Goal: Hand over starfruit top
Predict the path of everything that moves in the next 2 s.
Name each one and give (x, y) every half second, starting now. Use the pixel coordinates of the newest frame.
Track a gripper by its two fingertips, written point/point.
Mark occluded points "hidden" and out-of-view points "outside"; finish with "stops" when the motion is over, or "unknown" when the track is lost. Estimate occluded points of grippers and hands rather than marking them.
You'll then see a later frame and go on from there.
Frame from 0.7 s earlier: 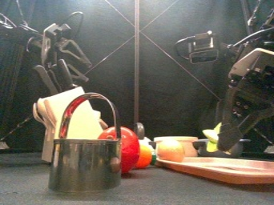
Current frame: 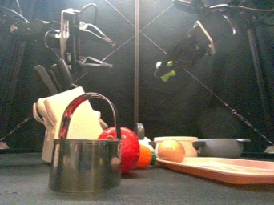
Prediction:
green starfruit: (165, 71) (154, 61) (152, 61) (153, 64) (153, 65)
left gripper: (115, 45)/(112, 66) (136, 50)/(132, 74) (149, 48)/(145, 76) (151, 54)/(148, 72) (151, 56)/(147, 71)
right gripper: (156, 76)/(160, 68) (143, 65)/(148, 58) (141, 66)/(146, 59) (142, 69)/(147, 61) (142, 74)/(147, 62)

